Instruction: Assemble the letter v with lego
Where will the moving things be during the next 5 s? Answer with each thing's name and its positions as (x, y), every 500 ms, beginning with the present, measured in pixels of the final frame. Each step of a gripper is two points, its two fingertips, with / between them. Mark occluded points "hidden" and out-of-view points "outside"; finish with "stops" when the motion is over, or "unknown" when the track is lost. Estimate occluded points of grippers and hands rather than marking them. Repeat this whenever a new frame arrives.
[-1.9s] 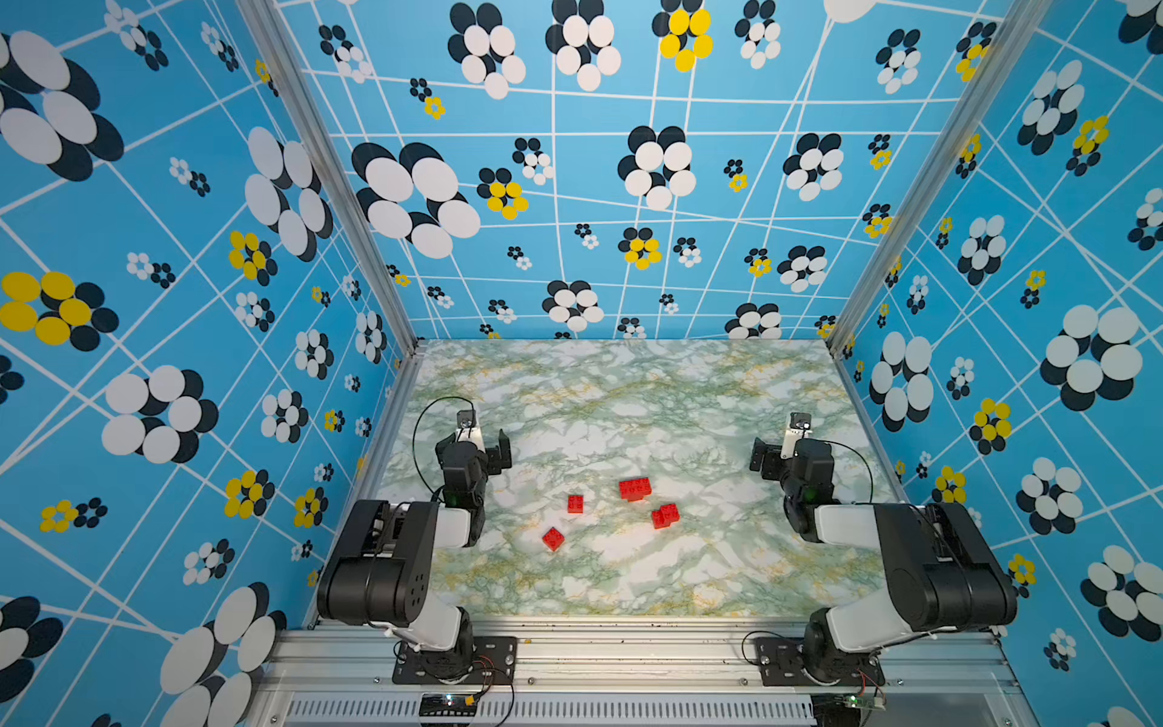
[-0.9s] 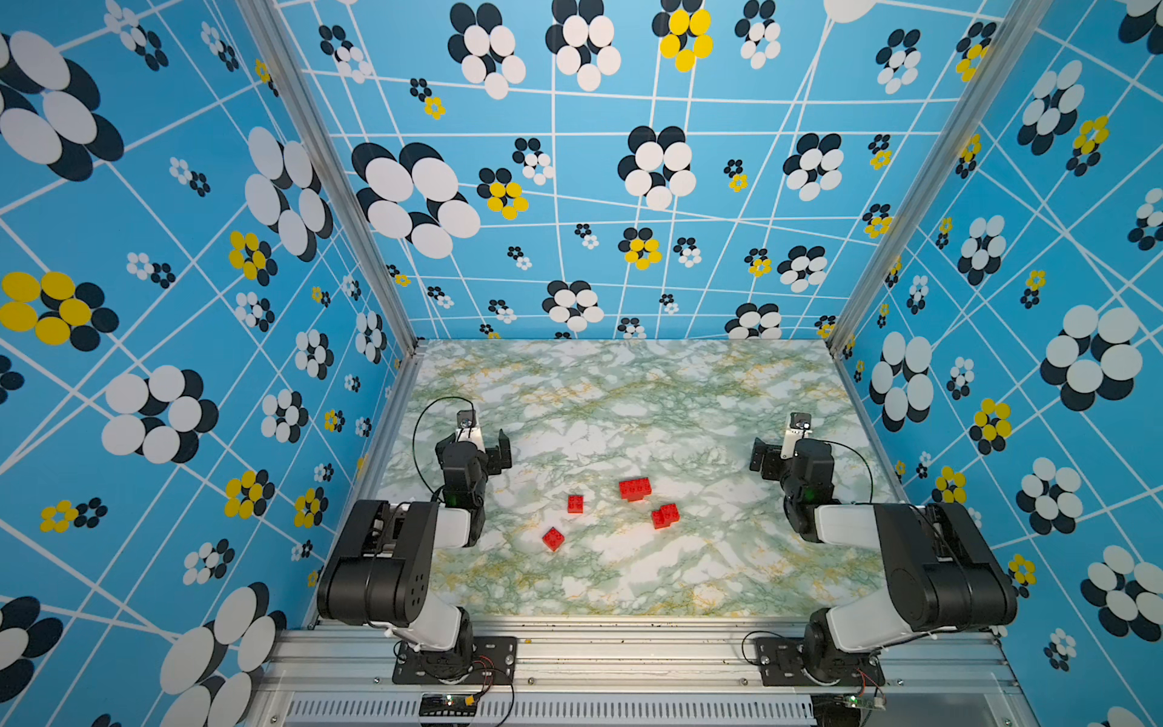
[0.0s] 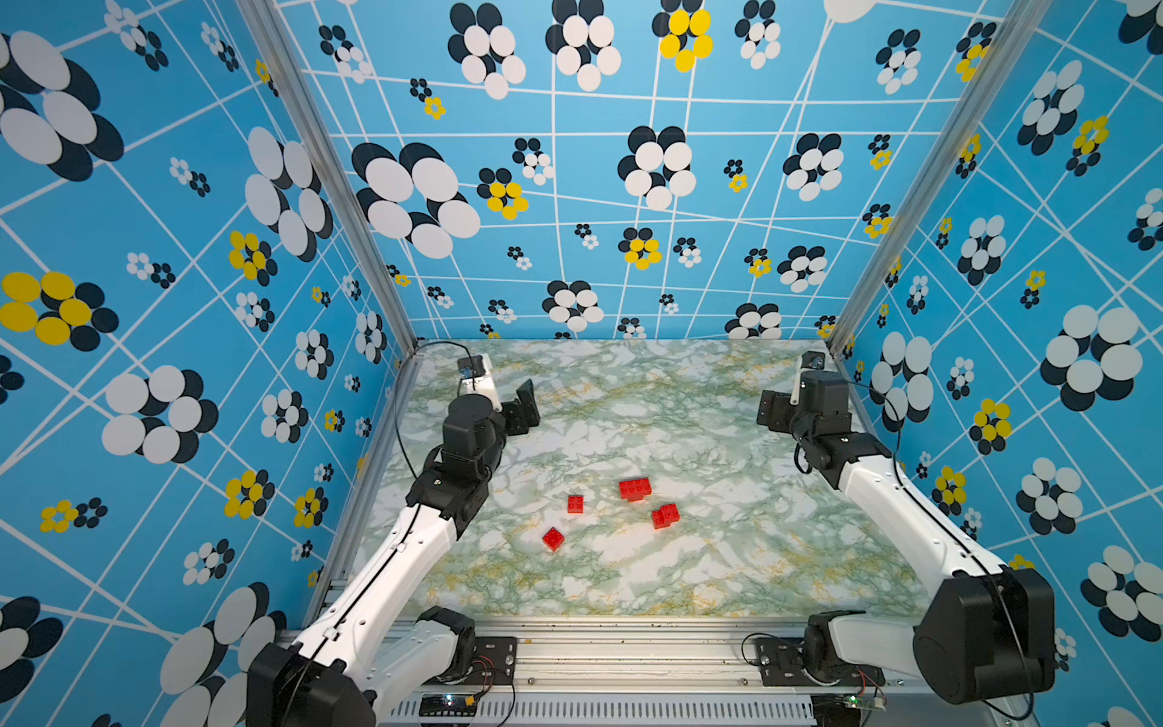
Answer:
long red lego brick: (665, 514) (665, 514) (665, 514) (665, 514) (664, 514) (664, 500) (662, 480) stops
robot's left gripper: (489, 389)/(530, 383) (589, 487)/(614, 478) (611, 496)/(629, 487) (618, 493)/(632, 484) (620, 491)/(630, 485) stops
robot's right gripper: (765, 398)/(810, 405) (702, 499)/(735, 492) (675, 509)/(697, 506) (660, 510)/(680, 507) (661, 514)/(676, 512) (664, 505)/(679, 502) (661, 475)/(675, 472) stops

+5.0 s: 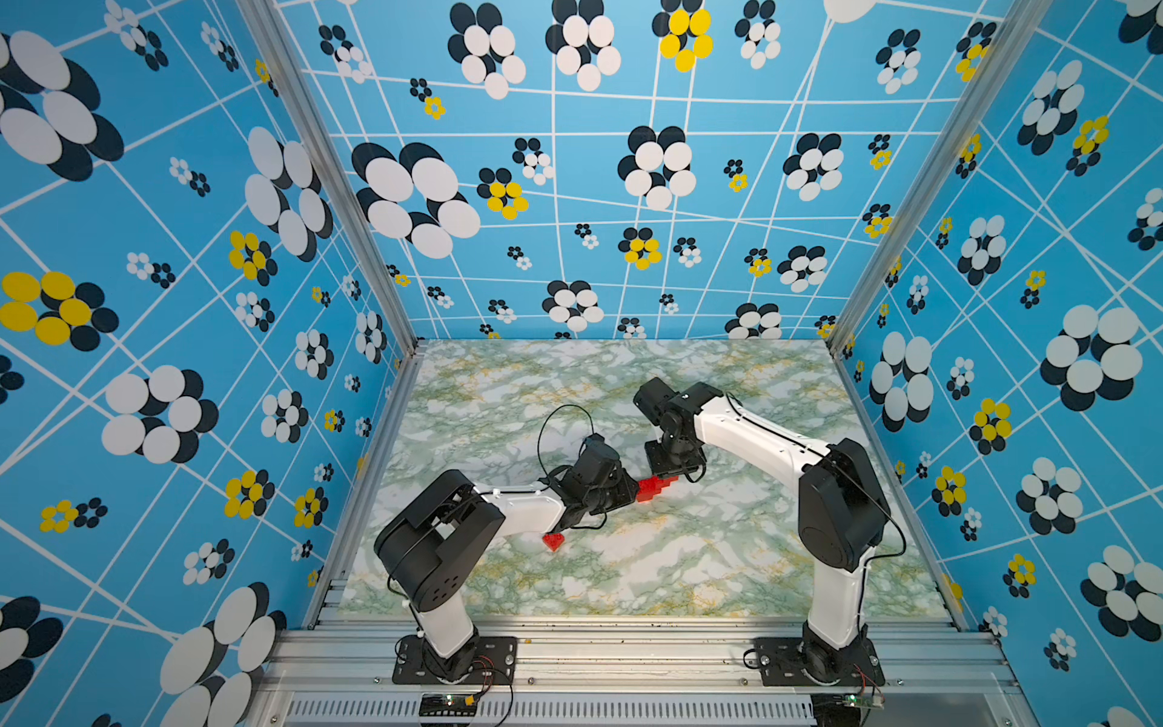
robot's right gripper: (661, 475)/(676, 472) (661, 477)/(675, 474) (661, 478)/(675, 475) (652, 480)/(678, 475) (678, 458)/(705, 463) (677, 458)/(695, 481) (663, 465)/(675, 489) (651, 473)/(662, 493) stops

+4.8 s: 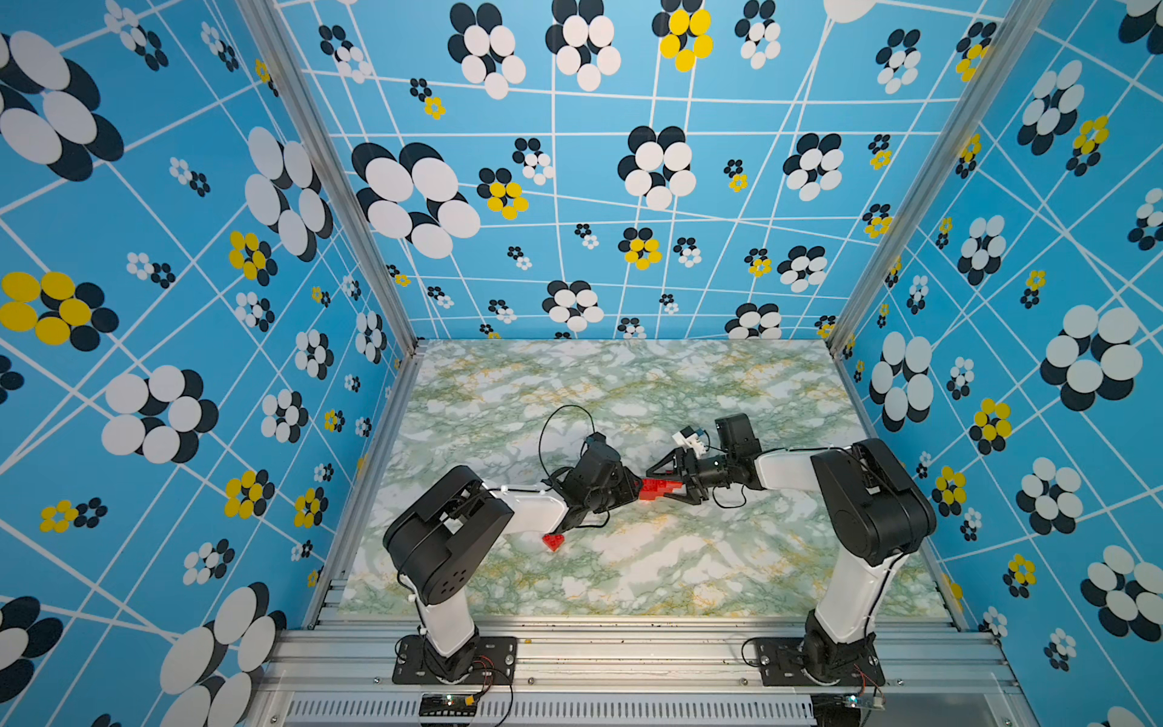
robot's left gripper: (631, 488)/(642, 484) (627, 491)/(643, 485) (621, 486)/(641, 479) (584, 472)/(605, 466) (549, 490)/(570, 484) (543, 499)/(565, 495) (546, 503)/(568, 500) (545, 506)/(567, 504) (547, 504)/(569, 501) (547, 505)/(569, 502) (541, 517)/(564, 516)

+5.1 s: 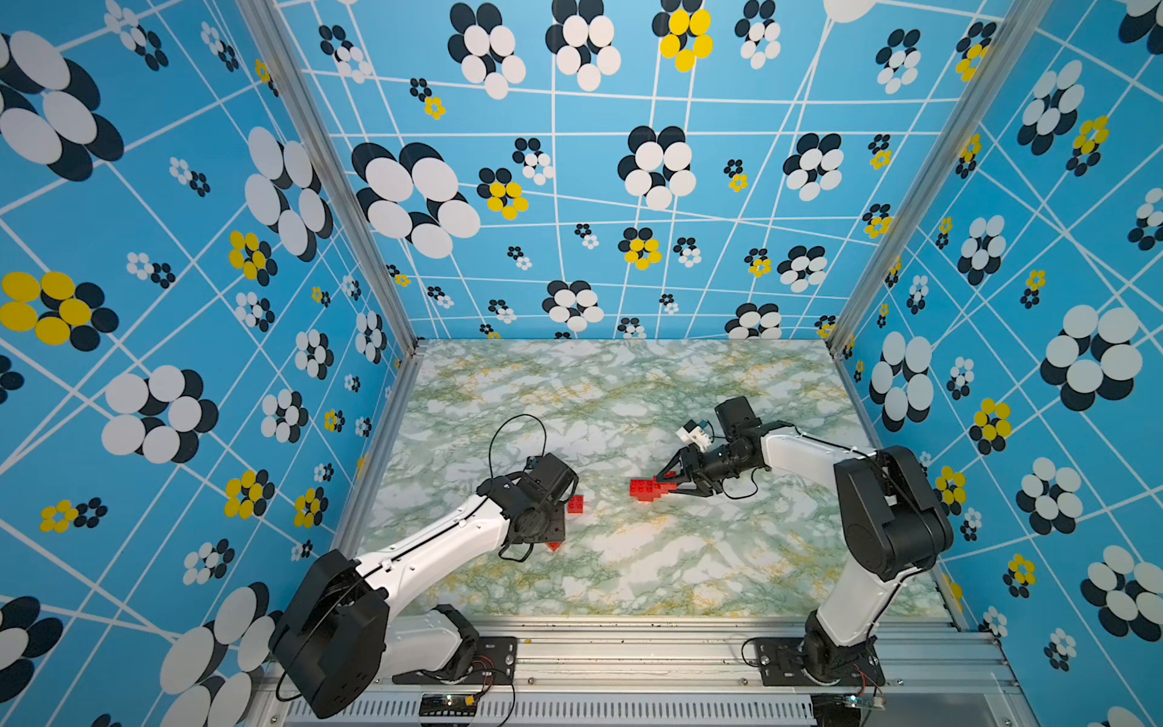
robot's left gripper: (532, 528)/(558, 527) (534, 535)/(565, 533) (538, 534)/(570, 543) (545, 538)/(565, 545) (546, 539)/(563, 545) (550, 518)/(565, 521) (561, 505)/(576, 507) stops

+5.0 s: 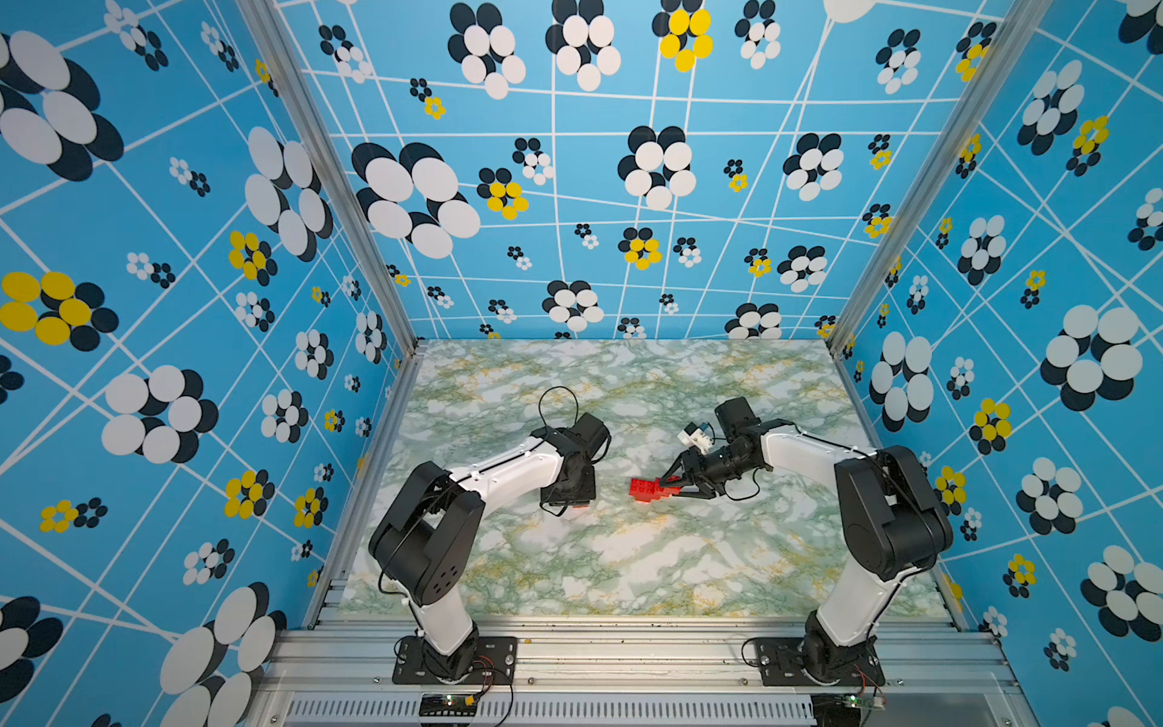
robot's left gripper: (561, 502)/(575, 503) (562, 500)/(577, 501) (563, 500)/(578, 499) (565, 500)/(579, 498) (565, 499)/(580, 499) (556, 494)/(589, 494) (558, 479)/(582, 476) (571, 476)/(595, 474) (571, 489)/(593, 485) (564, 478)/(587, 476) (578, 487)/(600, 484)

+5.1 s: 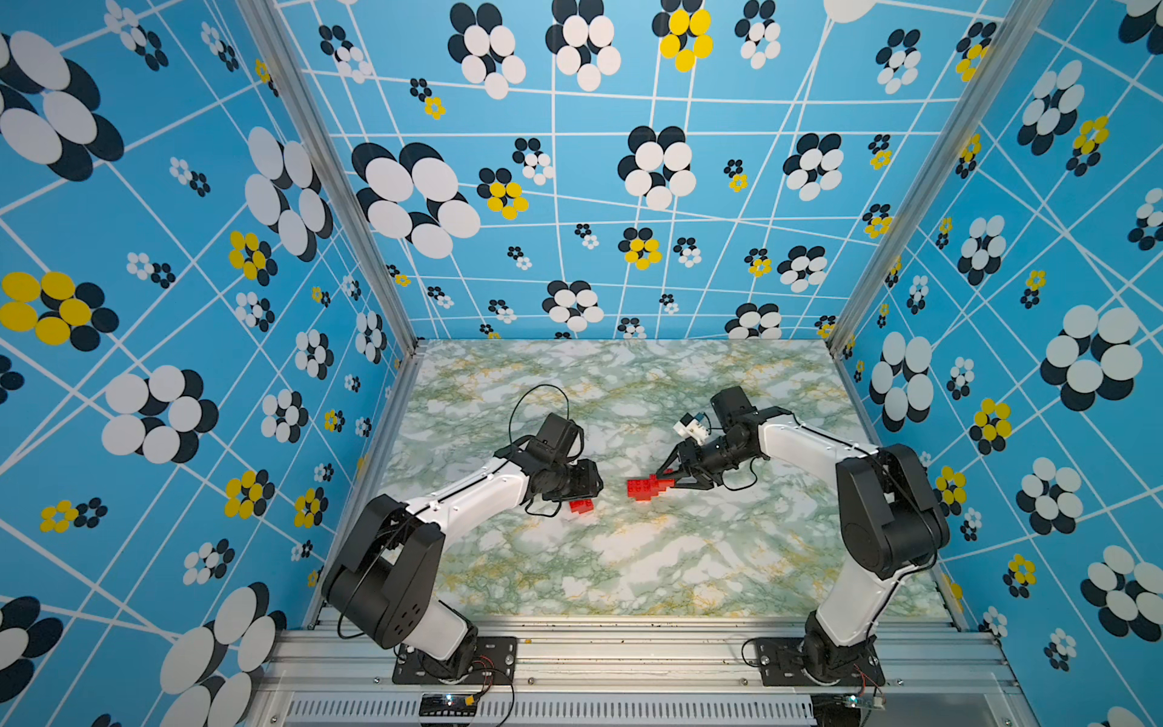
small square red lego brick: (585, 505) (585, 505) (585, 509) (584, 510) (583, 511) hidden hidden hidden (620, 469) (627, 487) (632, 487)
small square red lego brick: (578, 503) (578, 503) (578, 507) hidden hidden hidden hidden hidden hidden (618, 487) (623, 485)
robot's left gripper: (581, 489)/(602, 486) (578, 488)/(602, 488) (575, 493)/(600, 492) (571, 492)/(602, 501) (575, 500)/(598, 510) (573, 506)/(590, 514) (577, 508)/(591, 515) (588, 488)/(599, 496) (610, 464)/(616, 476) (615, 482)/(616, 496) (622, 479)/(620, 493)

